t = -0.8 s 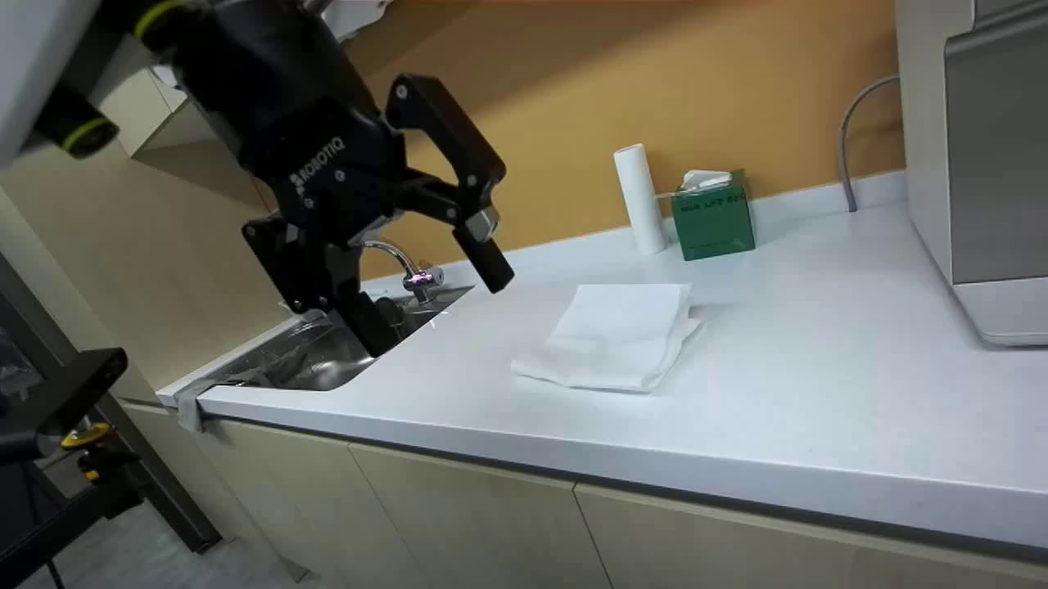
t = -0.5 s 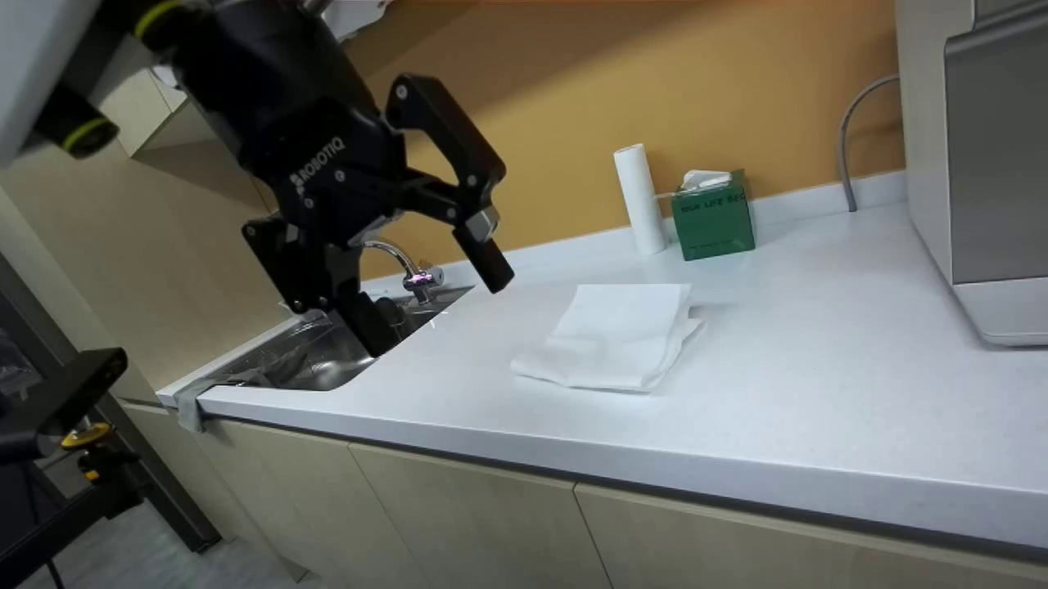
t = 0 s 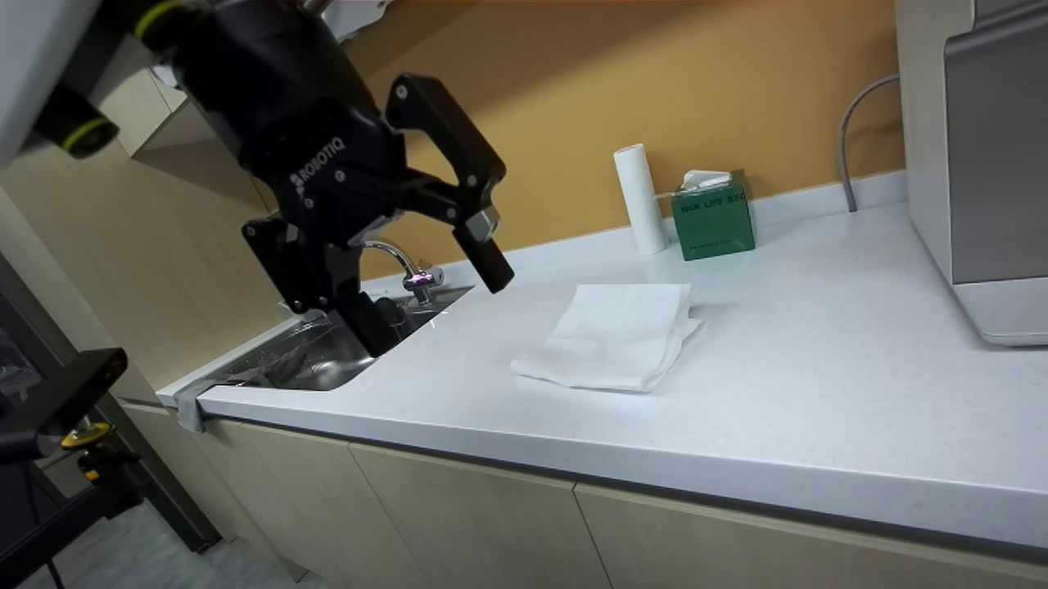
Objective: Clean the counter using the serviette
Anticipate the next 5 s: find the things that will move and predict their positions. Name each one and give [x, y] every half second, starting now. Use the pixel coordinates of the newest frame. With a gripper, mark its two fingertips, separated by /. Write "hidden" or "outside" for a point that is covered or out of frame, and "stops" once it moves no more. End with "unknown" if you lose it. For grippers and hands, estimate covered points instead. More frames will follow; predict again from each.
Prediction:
white paper serviette: [611, 339] [611, 339] [611, 339] [611, 339] [611, 339] [611, 339] [611, 339] [611, 339] [612, 339] [623, 337] [649, 333]
gripper: [500, 285]/[390, 345] [513, 279]/[407, 338] [574, 239]/[480, 295] [580, 241]/[486, 296] [620, 262]/[542, 295] [615, 303]/[552, 319] [617, 324]/[558, 335] [614, 333]/[555, 341] [624, 349]/[565, 356] [626, 359]/[586, 363] [631, 357]/[622, 358]

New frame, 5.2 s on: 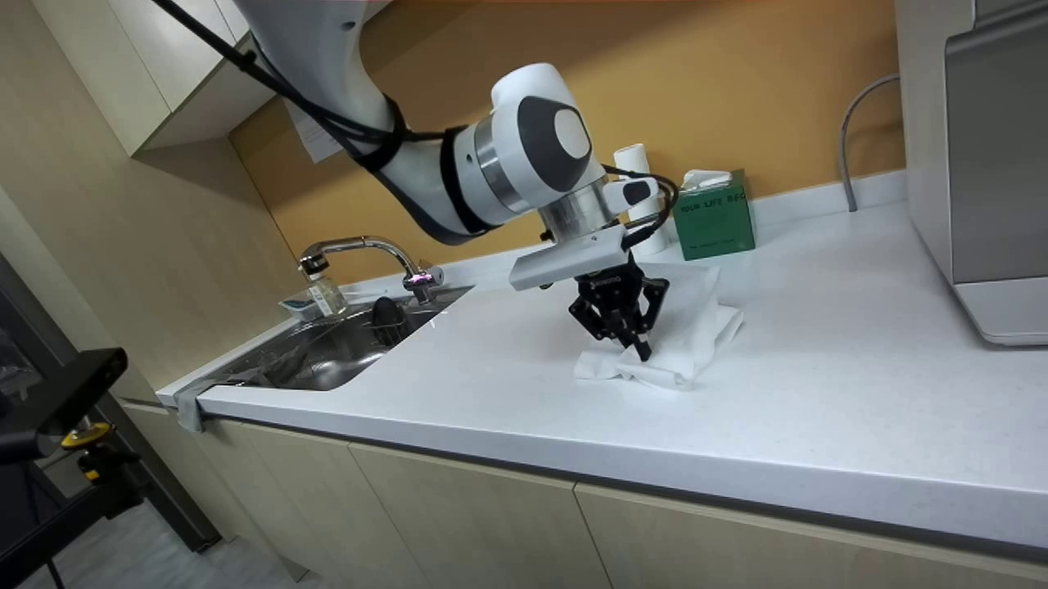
white paper serviette: [663, 330] [752, 329] [807, 332] [681, 351] [666, 356] [689, 346] [692, 328] [695, 310] [649, 305] [591, 307] [539, 355]
gripper: [645, 357]/[639, 357] [727, 357]/[720, 358] [772, 362]/[764, 362] [659, 386]/[653, 386] [609, 386]/[604, 386] [741, 393]/[734, 393] [804, 402]/[796, 401] [690, 345]/[685, 345] [640, 319]/[636, 320] [580, 332]/[576, 333] [531, 383]/[526, 384]

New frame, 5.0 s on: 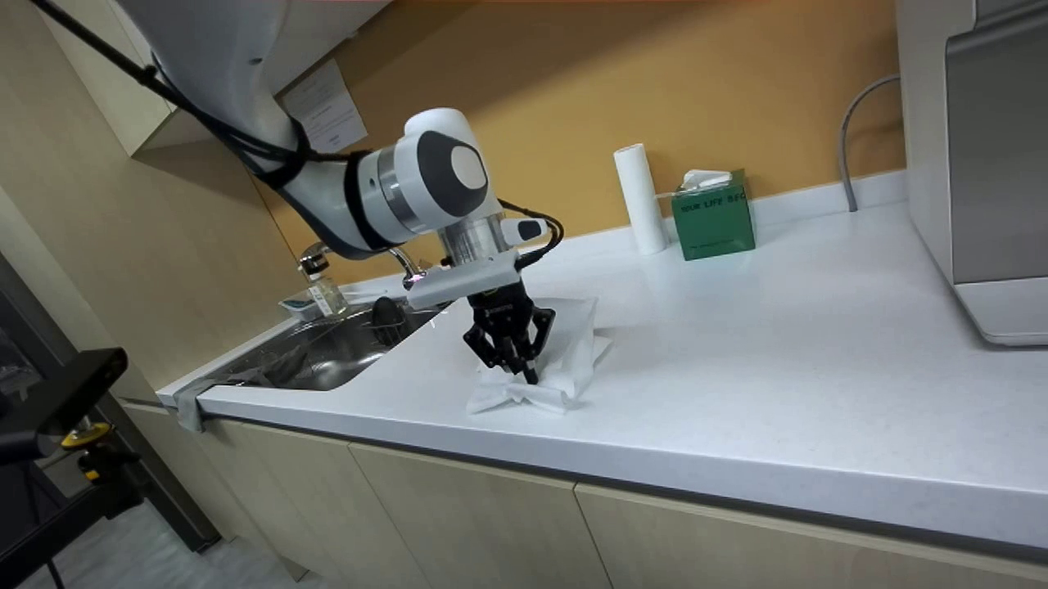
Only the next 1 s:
white paper serviette: [539, 355] [609, 371] [661, 363]
gripper: [531, 383]/[526, 384] [598, 402]/[592, 403] [644, 392]/[633, 393]

